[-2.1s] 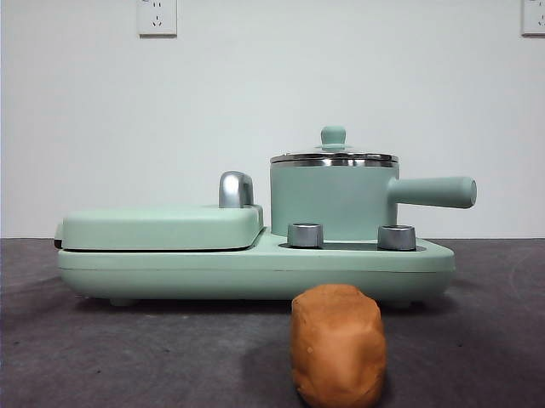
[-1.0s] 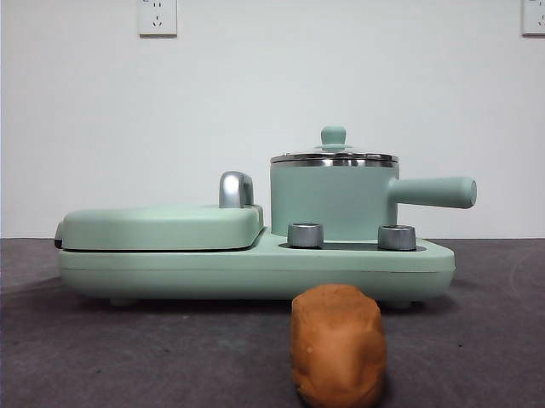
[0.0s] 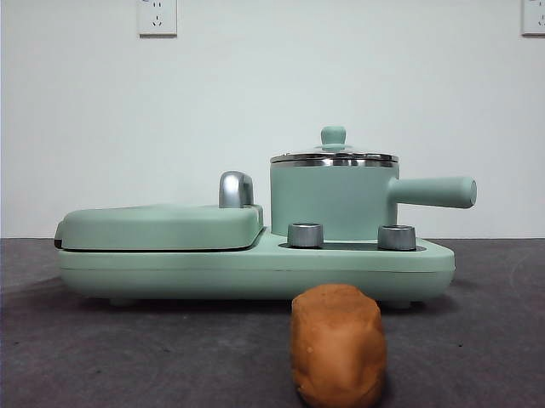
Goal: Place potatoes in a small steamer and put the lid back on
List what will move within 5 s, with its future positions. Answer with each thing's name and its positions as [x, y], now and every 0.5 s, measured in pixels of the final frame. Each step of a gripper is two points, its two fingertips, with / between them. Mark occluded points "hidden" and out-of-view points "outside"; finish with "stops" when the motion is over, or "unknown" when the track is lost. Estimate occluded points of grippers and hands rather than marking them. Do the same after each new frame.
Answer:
glass lid with green knob: [334, 150] [334, 150] [334, 150] [334, 150] [334, 150] [334, 150] [334, 149] [329, 126] [292, 56] [234, 14] [196, 0]
left gripper: outside [224, 34]/[267, 1] [281, 81]/[327, 59] [307, 114]/[353, 100] [315, 142]/[363, 135] [324, 144]/[359, 140] [328, 143]/[352, 139] [322, 118]/[347, 114] [289, 39]/[313, 33] outside outside
right gripper: outside outside outside outside outside outside outside outside outside [442, 58]/[493, 119] [315, 183]/[414, 218]

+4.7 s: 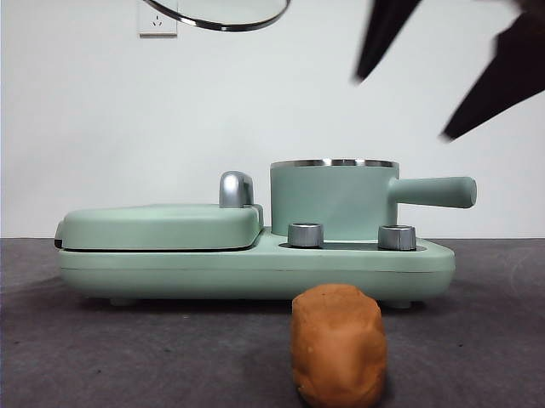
glass lid with green knob: [214, 0] [185, 0] [185, 0] [185, 0] [185, 0] [186, 0] [186, 0] [193, 20] [246, 65] [301, 108] [337, 143]
orange-brown potato: [338, 347] [338, 347] [336, 340] [327, 151] [345, 91] hidden hidden hidden hidden hidden hidden
left gripper: outside outside outside outside outside outside outside [198, 15]/[227, 14] [242, 47]/[271, 43] [294, 91]/[321, 86] [330, 132]/[355, 128]
right gripper: [359, 80]/[445, 138] [290, 247]/[395, 268] [291, 340]/[381, 332] [295, 148]/[358, 156] [321, 86]/[369, 95] [325, 153]/[362, 157] [316, 132]/[362, 148] [376, 57]/[436, 74] outside outside outside

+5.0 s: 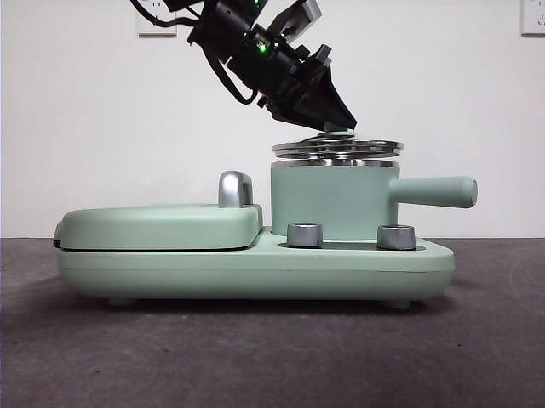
left gripper: [330, 132]/[355, 127] [328, 138]/[353, 134] [328, 140]/[355, 134] [310, 87]/[347, 79] [271, 6]/[310, 0] outside outside outside outside outside outside

